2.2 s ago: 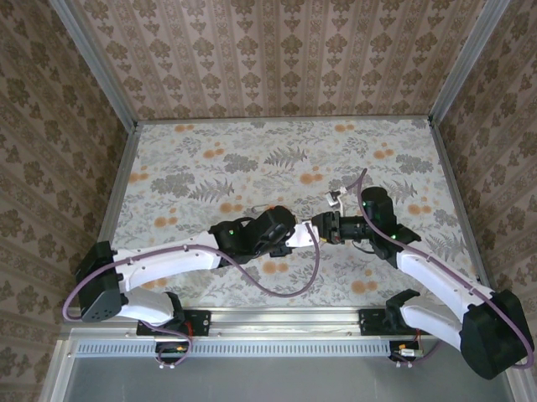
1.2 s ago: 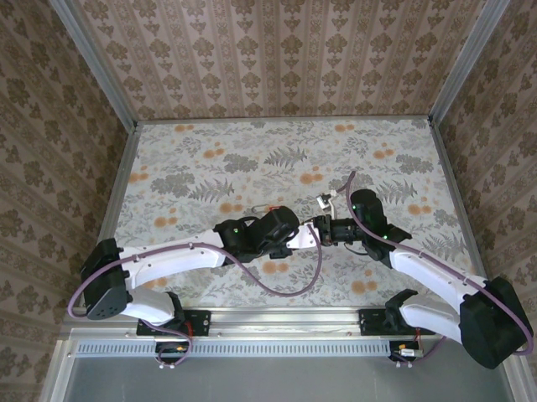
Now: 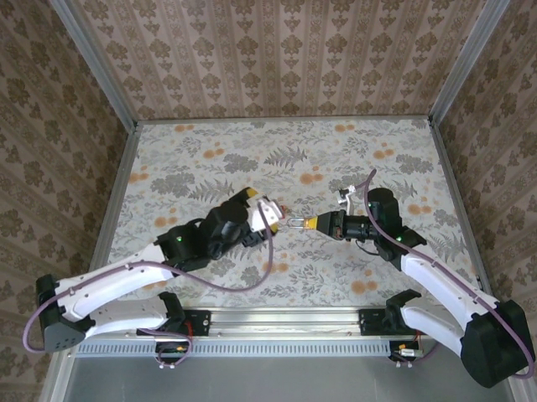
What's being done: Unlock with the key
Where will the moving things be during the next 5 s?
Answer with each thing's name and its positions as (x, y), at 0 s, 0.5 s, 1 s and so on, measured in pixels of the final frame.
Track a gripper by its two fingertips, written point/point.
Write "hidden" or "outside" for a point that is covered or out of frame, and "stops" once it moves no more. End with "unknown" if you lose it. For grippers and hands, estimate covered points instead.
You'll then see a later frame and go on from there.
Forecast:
brass padlock with long shackle: (300, 223) (300, 220) (300, 217) (302, 215) (303, 213) (305, 212) (306, 209) (307, 203) (305, 207) (303, 210) (303, 212)
robot's left gripper: (257, 196)/(273, 221) (270, 212)/(278, 220) (288, 200)/(290, 203) (291, 206)/(293, 209) (294, 210)/(294, 211) (293, 208)/(293, 209) (284, 203)/(287, 208) (287, 210)/(289, 212) (293, 207)/(296, 209) (289, 201)/(295, 205) (274, 199)/(285, 205)
robot's right gripper: (310, 224)/(310, 224) (310, 219)/(311, 220) (311, 217)/(312, 217) (312, 216)/(313, 216) (313, 214)/(313, 214) (317, 212)/(317, 212) (319, 209)/(319, 209) (320, 206)/(320, 206) (317, 210)/(317, 210) (314, 213)/(315, 213) (312, 218)/(313, 218)

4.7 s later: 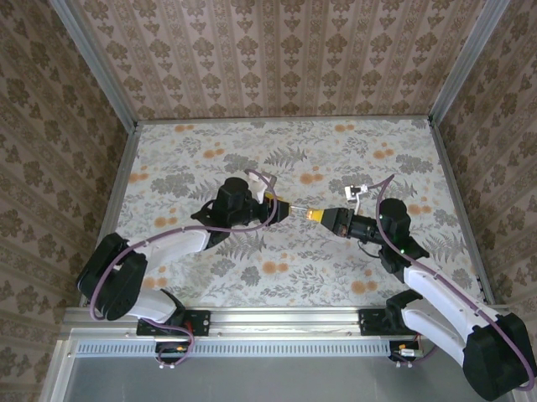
brass padlock with long shackle: (302, 211) (304, 213) (309, 202) (310, 199) (311, 200) (309, 208) stops
robot's left gripper: (281, 199)/(290, 205) (266, 200)/(278, 207) (256, 195)/(269, 202) (254, 195)/(267, 201) (256, 195)/(268, 200) (257, 194)/(268, 200) (256, 193)/(268, 199) (256, 194)/(268, 200) (254, 194)/(268, 201) (205, 175)/(238, 180) (157, 200)/(188, 200)
robot's right gripper: (313, 215)/(314, 215) (311, 220)/(311, 220) (318, 204)/(318, 204) (317, 200)/(317, 200) (319, 202)/(319, 203) (316, 212)/(317, 212) (316, 213)/(318, 214) (318, 211)/(324, 215) (332, 210)/(341, 216) (335, 169)/(364, 170) (351, 181)/(382, 174)

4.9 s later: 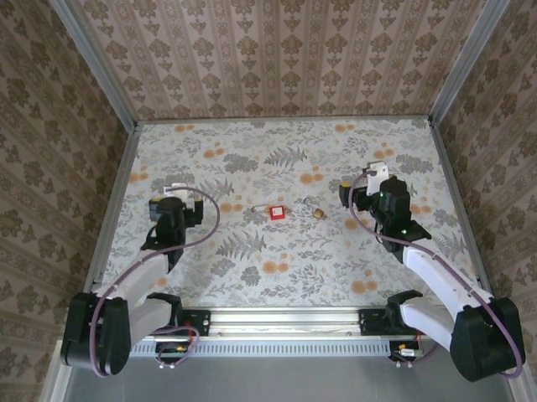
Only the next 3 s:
robot's left gripper: (162, 199)/(193, 200) (160, 198)/(189, 197) (161, 186)/(190, 185) stops
robot's right gripper: (345, 183)/(377, 177) (355, 197)/(385, 193) (351, 194)/(380, 190) (357, 184)/(385, 183) stops

